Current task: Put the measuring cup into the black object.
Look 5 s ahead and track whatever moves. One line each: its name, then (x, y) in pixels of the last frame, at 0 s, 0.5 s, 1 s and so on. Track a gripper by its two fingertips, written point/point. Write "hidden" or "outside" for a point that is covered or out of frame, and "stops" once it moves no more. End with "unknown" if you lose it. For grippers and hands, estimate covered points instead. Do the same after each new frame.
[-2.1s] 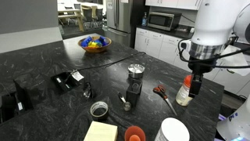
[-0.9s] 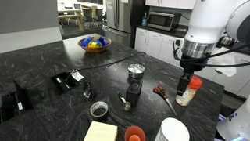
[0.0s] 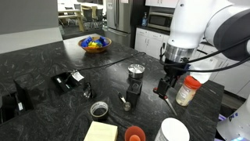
gripper: (171, 86)/(162, 97) (162, 89)/(149, 97) (150, 97)/(135, 104) (150, 98)/(135, 104) (149, 99)/(131, 102) (143, 104)/(125, 106) (143, 104)/(125, 106) (140, 105)/(123, 105) (137, 106)/(121, 106) (137, 108)/(121, 108) (136, 108)/(120, 108)

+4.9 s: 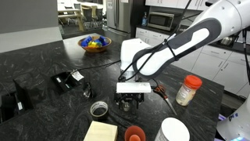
metal measuring cup with black handle: (125, 103) (125, 103) (125, 103) (125, 104) (123, 103) (118, 100) (114, 93) (113, 85) (112, 83) (107, 71) (114, 67)
black mesh holder: (134, 92) (133, 92) (132, 91) (132, 90) (131, 90) stops
gripper: (137, 108)/(120, 108) (134, 106)/(118, 108) (132, 106)/(119, 108) (130, 108)/(122, 109) (127, 109)/(119, 110) (122, 105)/(112, 104) (116, 96)/(105, 92) (115, 91)/(105, 86) (115, 91)/(105, 86) (106, 74)/(99, 67) (112, 70)/(109, 63)

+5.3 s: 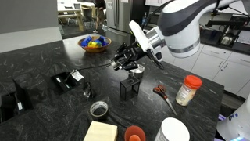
metal measuring cup with black handle: (117, 65) (118, 65) (120, 63) (122, 64) (122, 64) (122, 62) (123, 65) (124, 68) (124, 69) (124, 71) (124, 73)
gripper: (115, 70)/(112, 62) (115, 69)/(112, 62) (116, 63)/(115, 57) (119, 67)/(119, 61) (118, 67)/(118, 62) (117, 61)/(118, 58) (118, 66)/(119, 64) (119, 67)/(120, 64) (118, 69)/(119, 66) (118, 69)/(119, 67) (118, 71)/(119, 68)

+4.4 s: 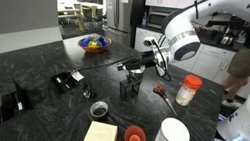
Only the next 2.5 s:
metal measuring cup with black handle: (123, 70) (124, 72) (124, 74) (125, 76) (128, 79) (130, 82)
gripper: (118, 69)/(119, 67) (118, 70)/(119, 67) (119, 74)/(119, 71) (120, 76)/(120, 73) (122, 75)/(123, 72) (124, 74)/(126, 69)

